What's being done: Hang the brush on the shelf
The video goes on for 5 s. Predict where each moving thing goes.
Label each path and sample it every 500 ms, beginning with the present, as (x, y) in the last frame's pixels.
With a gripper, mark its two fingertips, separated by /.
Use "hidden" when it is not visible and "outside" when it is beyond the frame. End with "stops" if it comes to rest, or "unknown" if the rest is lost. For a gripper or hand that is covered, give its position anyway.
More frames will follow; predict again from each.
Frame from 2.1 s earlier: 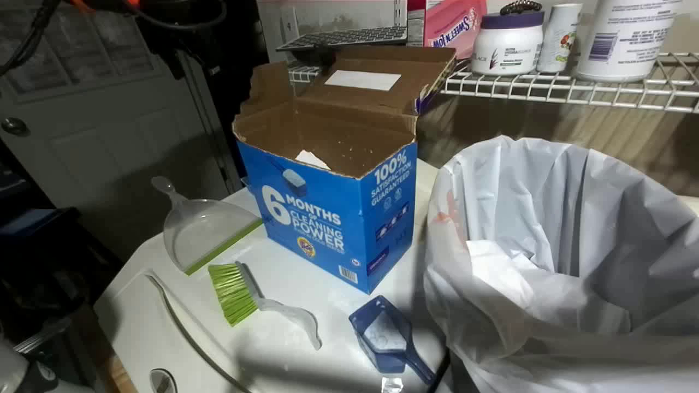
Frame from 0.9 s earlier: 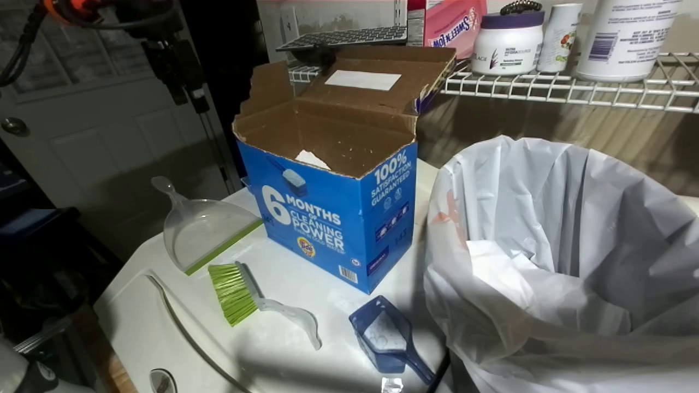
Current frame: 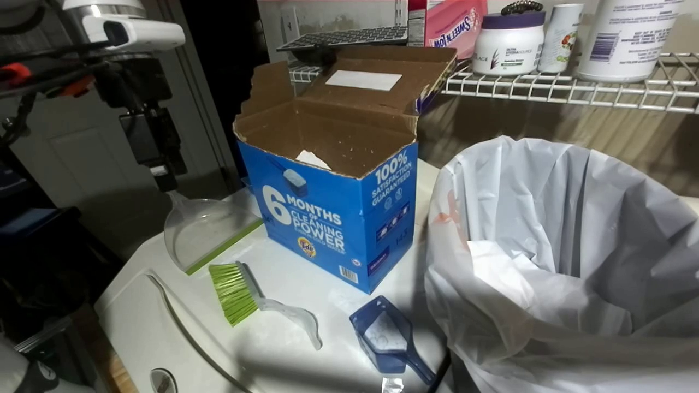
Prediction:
gripper: (170, 190)/(180, 175) (171, 196)/(183, 180) (199, 240)/(217, 210) (219, 257)/(243, 222) (226, 283)/(252, 244) (233, 305)/(261, 261) (235, 309)/(265, 263) (236, 311)/(265, 265) (245, 320)/(274, 275) (243, 327)/(272, 283) (243, 330)/(273, 287)

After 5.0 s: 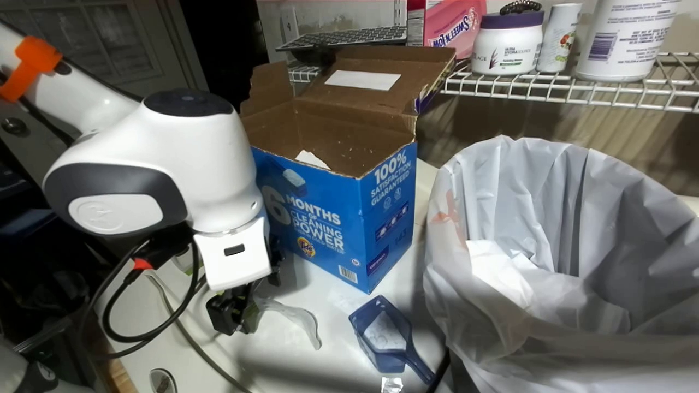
hand brush with green bristles: (258, 301) (258, 302) (261, 311) (273, 304) (282, 273) (265, 225) (238, 187) (230, 133) (224, 82) (222, 78) (216, 68)
gripper: (243, 330)/(273, 287) (253, 324)/(267, 303) (266, 315)/(270, 311) (281, 311)/(285, 307) (294, 276)/(296, 271) (273, 225)/(275, 220) (246, 189)/(248, 185) (242, 129)/(242, 127) (232, 76)/(231, 75) stops

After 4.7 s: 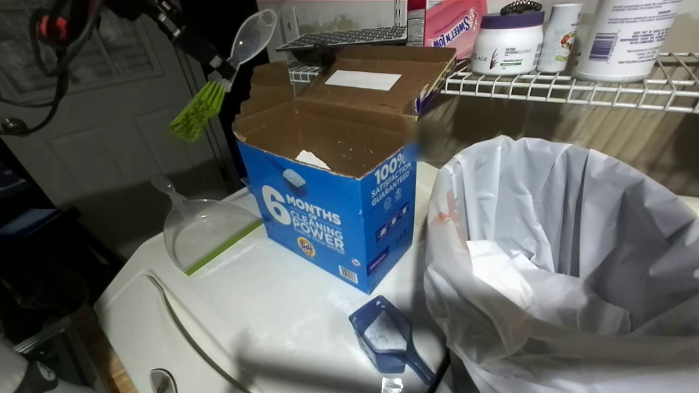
hand brush with green bristles: (222, 76) (211, 61) (200, 45) (201, 32) (203, 20) (205, 7) (207, 5) (211, 3) (217, 1) (224, 1) (228, 1)
gripper: (232, 76)/(231, 74) (232, 74)/(231, 72) (211, 37)/(209, 38) (195, 0)/(193, 2) outside outside outside outside outside outside outside

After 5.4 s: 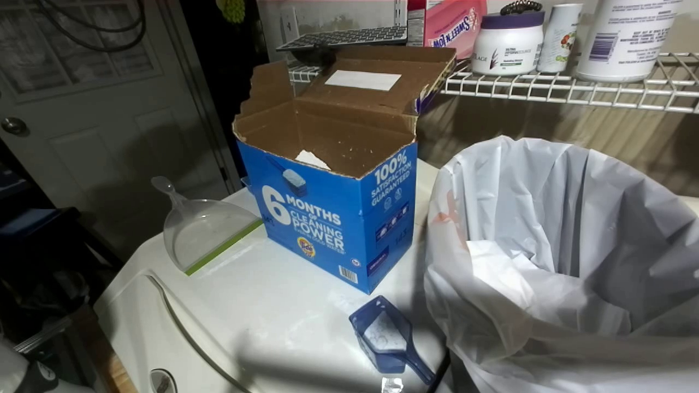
hand brush with green bristles: (232, 1) (234, 1) (237, 1) (238, 1) (239, 1) (240, 1) stops

